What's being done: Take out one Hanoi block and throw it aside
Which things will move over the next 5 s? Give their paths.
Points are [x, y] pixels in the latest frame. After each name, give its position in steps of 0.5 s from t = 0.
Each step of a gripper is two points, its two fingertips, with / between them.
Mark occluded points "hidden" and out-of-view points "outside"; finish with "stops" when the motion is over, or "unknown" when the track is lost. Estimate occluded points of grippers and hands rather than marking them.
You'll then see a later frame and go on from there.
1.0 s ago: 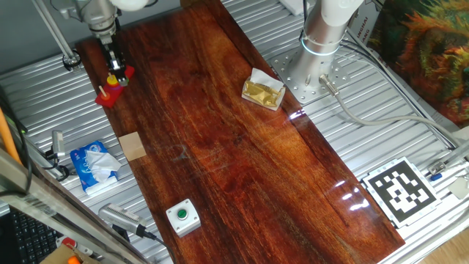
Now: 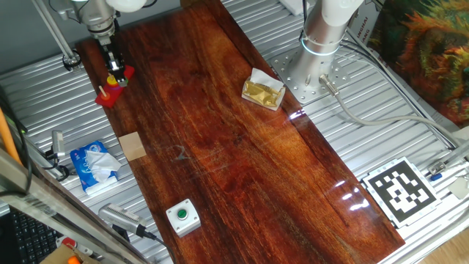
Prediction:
green Hanoi block: hidden hidden hidden hidden hidden [127, 85] [129, 87] [134, 92] [139, 97] stops
robot gripper: [125, 86]/[120, 78] [125, 86]/[120, 78] [125, 86]/[120, 78] [125, 85]/[120, 77] [125, 84]/[121, 76] [129, 88]/[125, 80] [134, 92]/[129, 83] [141, 98]/[135, 88] [147, 104]/[142, 93] stops

